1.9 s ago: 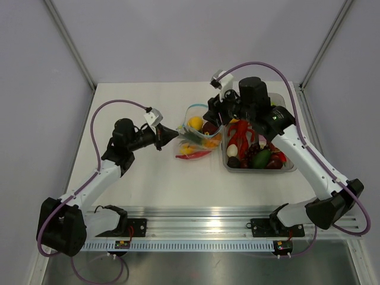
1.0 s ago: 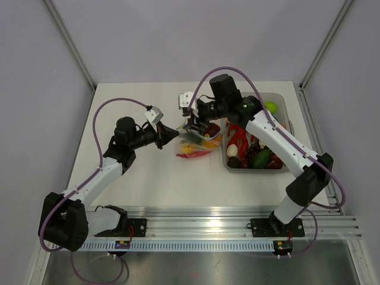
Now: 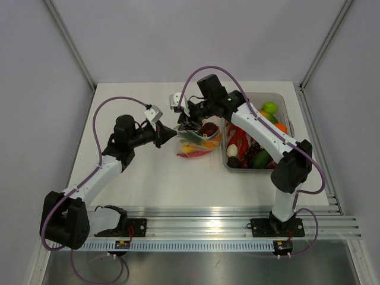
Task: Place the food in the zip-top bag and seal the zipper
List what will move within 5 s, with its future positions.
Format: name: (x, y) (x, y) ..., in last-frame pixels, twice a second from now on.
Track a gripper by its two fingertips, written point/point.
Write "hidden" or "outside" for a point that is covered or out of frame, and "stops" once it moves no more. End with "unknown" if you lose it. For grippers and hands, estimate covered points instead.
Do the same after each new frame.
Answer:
robot's left gripper: (177, 132)/(177, 132) (176, 132)/(176, 132) (175, 131)/(175, 131) (173, 129)/(176, 132) (175, 130)/(176, 131) (177, 129)/(177, 129) (176, 129)/(176, 129) (170, 126)/(170, 126) (169, 127)/(169, 127) (157, 120)/(168, 130) (159, 129)/(169, 138)

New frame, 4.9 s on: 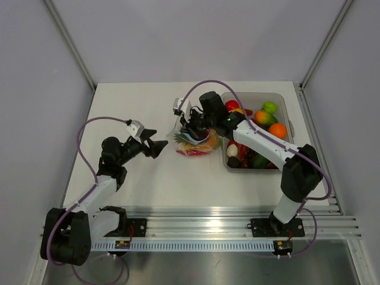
clear zip-top bag of toy food: (196, 135) (196, 134) (194, 136) (192, 137) (190, 138) (190, 138) (191, 138) (191, 139) (191, 143) (193, 147) (201, 149)
robot's left gripper: (157, 131)/(167, 140) (167, 130)/(171, 135) (171, 130)/(171, 130) (171, 128)/(171, 128) (170, 128)/(170, 128) (171, 129)/(171, 129) (171, 130)/(171, 130) (170, 131)/(170, 131) (165, 127)/(165, 127) (159, 121)/(159, 121) (152, 115)/(152, 115)
robot's right gripper: (181, 131)/(181, 131) (180, 128)/(180, 128) (180, 128)/(180, 128) (185, 129)/(186, 125) (176, 121)/(175, 113) (170, 128)/(169, 121) (168, 129)/(168, 129) (169, 130)/(169, 130) (175, 129)/(175, 129) (197, 130)/(197, 130) (214, 136)/(214, 136)

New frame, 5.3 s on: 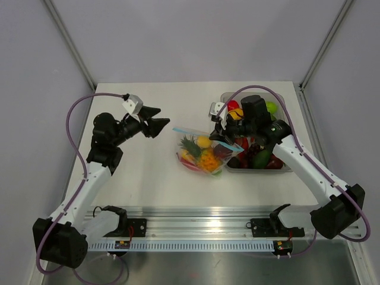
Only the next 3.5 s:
clear zip-top bag of toy food: (205, 150) (204, 147) (204, 148) (198, 144) (180, 140) (180, 141) (175, 133) (173, 128)
robot's left gripper: (161, 110)/(170, 119) (179, 123)/(186, 141) (185, 129)/(187, 132) (182, 129)/(182, 129) (161, 120)/(161, 120) (160, 120)/(160, 120) (152, 95)/(152, 96) (132, 100)/(152, 107)
robot's right gripper: (210, 136)/(210, 136) (205, 131)/(205, 131) (204, 132)/(204, 132) (204, 132)/(204, 132) (207, 133)/(207, 133) (208, 131)/(208, 131) (198, 99)/(198, 99) (196, 132)/(208, 117)

